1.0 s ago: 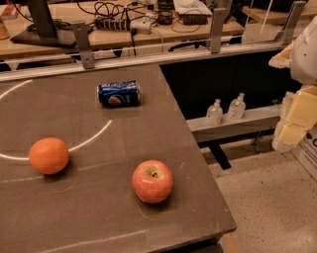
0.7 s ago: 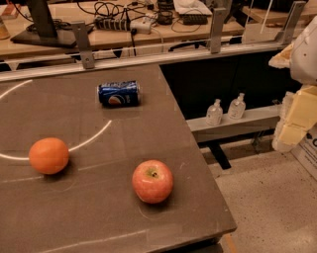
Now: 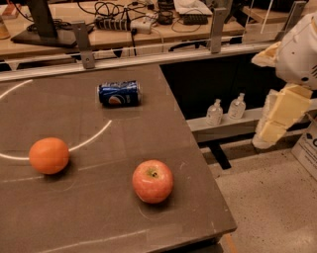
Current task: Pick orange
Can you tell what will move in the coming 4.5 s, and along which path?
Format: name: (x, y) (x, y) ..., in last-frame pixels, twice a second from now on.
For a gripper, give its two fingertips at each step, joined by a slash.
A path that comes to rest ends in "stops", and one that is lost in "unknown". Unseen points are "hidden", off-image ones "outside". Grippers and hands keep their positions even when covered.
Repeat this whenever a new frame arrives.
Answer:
orange: (49, 156) (49, 156) (49, 156) (49, 156) (49, 156) (49, 156) (49, 156) (48, 158) (45, 164) (45, 159)
robot gripper: (261, 145)/(253, 61) (207, 141)/(205, 59) (173, 139)/(171, 59) (148, 139)/(144, 60) (120, 147)/(111, 72) (89, 161)/(75, 89) (71, 174)/(53, 105) (57, 184)/(41, 124) (43, 189)/(30, 150) (40, 181)/(30, 145)

